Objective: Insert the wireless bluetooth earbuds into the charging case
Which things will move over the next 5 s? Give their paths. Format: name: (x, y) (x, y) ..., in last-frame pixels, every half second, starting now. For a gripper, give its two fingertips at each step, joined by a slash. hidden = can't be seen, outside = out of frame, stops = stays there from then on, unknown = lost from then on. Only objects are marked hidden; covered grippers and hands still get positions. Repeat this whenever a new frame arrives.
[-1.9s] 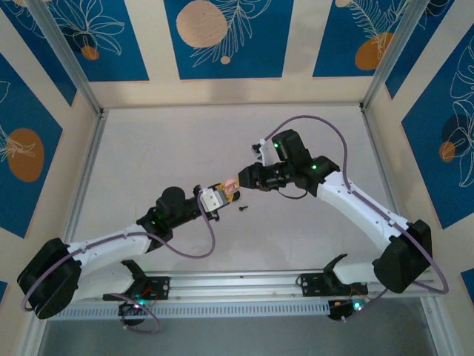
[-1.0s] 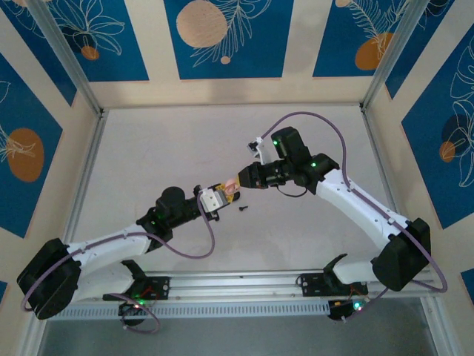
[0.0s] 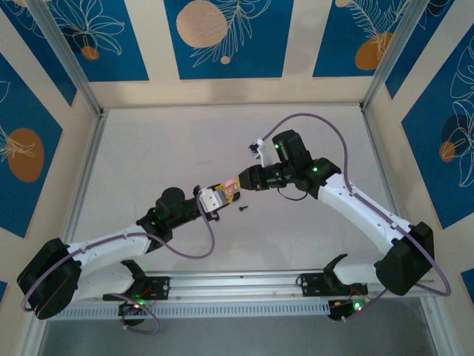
pink charging case: (231, 186) (231, 185) (231, 186) (231, 187) (231, 188) (233, 189) (236, 191) (236, 192) (238, 185) (245, 170) (264, 167)
robot's left gripper: (230, 190)/(232, 194) (230, 188)/(232, 193) (230, 188)/(232, 193) (229, 190)/(232, 195) (229, 191)/(232, 195) (231, 192)/(233, 197) (236, 195)/(238, 200) (236, 193)/(238, 198) (235, 188)/(237, 193) (243, 174)/(246, 176) (261, 171)/(263, 171)
robot's right gripper: (237, 183)/(240, 182) (240, 183)/(242, 182) (237, 184)/(239, 183) (235, 185)/(237, 185) (238, 190)/(240, 190) (241, 181)/(250, 177) (238, 183)/(242, 177) (236, 186)/(238, 181) (249, 187)/(251, 182) (271, 163)/(277, 164) (280, 162)/(287, 164)

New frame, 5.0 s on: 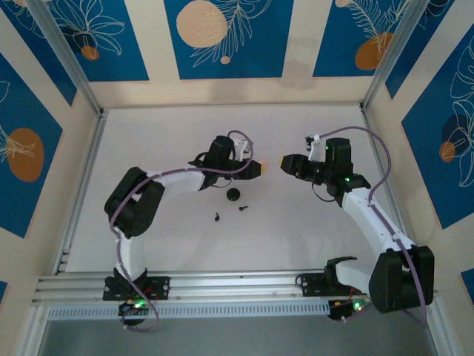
pink charging case: (264, 167) (269, 175) hidden hidden hidden (270, 179) stops
black charging case: (233, 194) (233, 194) (233, 194) (233, 194) (233, 194) (233, 194) (233, 194) (233, 195) (234, 193) (238, 193) (243, 191)
robot's left gripper: (261, 171)/(263, 171) (274, 179)/(276, 179) (270, 182)/(277, 180) (254, 169)/(265, 169) (231, 172)/(246, 172) (224, 190)/(241, 190) (226, 192)/(241, 191) (228, 192)/(239, 192) (231, 188)/(242, 188) (237, 188)/(247, 187) (241, 185)/(250, 182)
robot's right gripper: (280, 162)/(287, 164) (283, 162)/(290, 165) (283, 162)/(290, 165) (285, 163)/(292, 166) (283, 164)/(290, 167) (282, 164)/(289, 167) (282, 165)/(288, 167) (282, 165)/(288, 168) (277, 170)/(283, 172) (259, 201)/(264, 200) (249, 201)/(256, 199)

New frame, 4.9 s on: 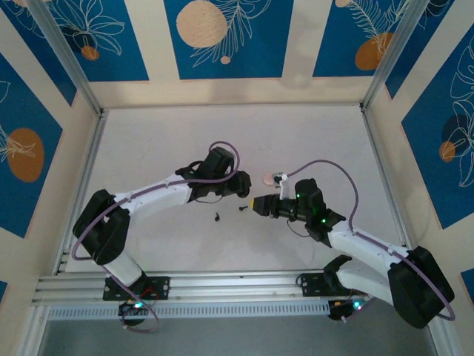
black charging case: (242, 191) (244, 191) (246, 190) (245, 193) (244, 197) (242, 200) (239, 204) (235, 208) (233, 204) (225, 203) (211, 196)
robot's left gripper: (240, 187)/(249, 184) (244, 186)/(252, 182) (244, 186)/(253, 182) (238, 180)/(251, 176) (217, 176)/(228, 187) (226, 202)/(229, 217) (230, 203)/(230, 222) (234, 207)/(234, 218) (234, 205)/(234, 211) (232, 211)/(232, 217) (208, 198)/(211, 201)
robot's right gripper: (250, 201)/(256, 200) (247, 193)/(254, 192) (248, 190)/(251, 190) (250, 189)/(252, 188) (252, 195)/(253, 194) (249, 199)/(249, 197) (243, 211)/(243, 208) (239, 211)/(239, 208) (240, 204)/(240, 200) (244, 190)/(246, 180) (244, 185)/(251, 180)

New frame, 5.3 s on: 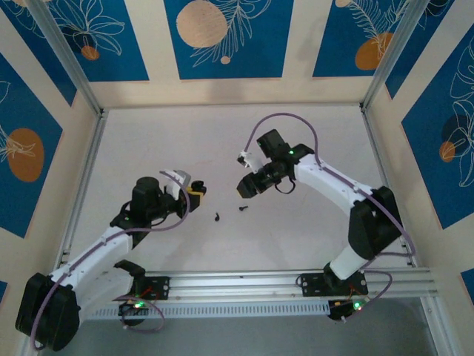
black charging case: (198, 188) (193, 188) (191, 188) (190, 188) (190, 188) (190, 188) (190, 188) (198, 190) (224, 197) (234, 192) (236, 189)
black earbud: (243, 208) (243, 208) (243, 208) (243, 208) hidden hidden hidden hidden hidden (241, 185) (239, 185)
robot's left gripper: (198, 191)/(202, 194) (194, 191)/(197, 193) (192, 191)/(195, 192) (191, 191)/(194, 192) (191, 191)/(193, 193) (191, 191)/(193, 193) (191, 192)/(193, 193) (197, 192)/(199, 194) (225, 202)/(226, 206) (235, 194)/(237, 198) (237, 193)/(239, 197)
robot's right gripper: (239, 194)/(247, 188) (241, 196)/(245, 184) (241, 197)/(239, 187) (241, 206)/(238, 197) (243, 212)/(240, 203) (242, 210)/(240, 204) (243, 208)/(242, 204) (246, 188)/(247, 185) (248, 183)/(248, 180) (240, 186)/(241, 183) (240, 184)/(241, 181)

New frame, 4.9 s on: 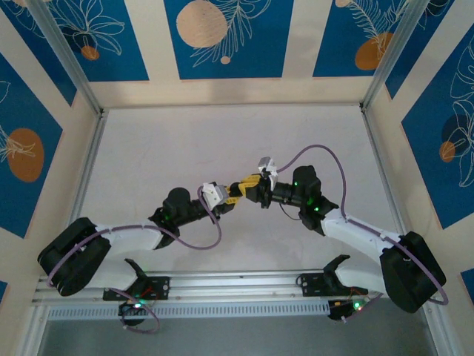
black charging case: (236, 190) (236, 188) (235, 187) (234, 185) (234, 184) (231, 179) stops
black earbud: (239, 185) (237, 184) (236, 182) (235, 181) (235, 180) (236, 178) (236, 177) (235, 177) stops
robot's left gripper: (237, 193)/(239, 196) (236, 191)/(238, 195) (236, 189)/(238, 193) (236, 187)/(238, 191) (235, 187)/(237, 190) (231, 181)/(234, 184) stops
robot's right gripper: (240, 185)/(242, 182) (238, 183)/(240, 181) (237, 182)/(238, 179) (236, 180)/(238, 177) (236, 179)/(238, 176) (237, 178)/(239, 175) (237, 179)/(239, 176) (236, 178)/(238, 174) stops

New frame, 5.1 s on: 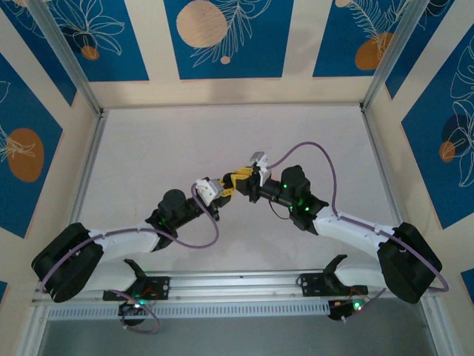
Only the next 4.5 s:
black charging case: (230, 181) (231, 181) (231, 181) (232, 179) (231, 180) (232, 181) (231, 182) (231, 181) (217, 176) (184, 175)
black earbud: (231, 176) (231, 177) (233, 179) hidden (234, 181) (235, 182) (234, 182) (234, 182) (220, 176) (187, 176)
robot's left gripper: (231, 184)/(234, 187) (231, 184)/(233, 188) (232, 183)/(235, 187) (232, 182)/(235, 186) (231, 183)/(234, 186) (231, 184)/(234, 187) (231, 184)/(234, 188) (231, 184)/(234, 188) (222, 179)/(225, 182) (182, 178)/(186, 180)
robot's right gripper: (232, 176)/(235, 173) (230, 178)/(236, 172) (228, 178)/(238, 169) (230, 178)/(240, 166) (241, 171)/(251, 162) (242, 180)/(246, 179) (240, 181)/(243, 180) (240, 179)/(242, 179) (241, 179)/(247, 177) (220, 196)/(230, 192)

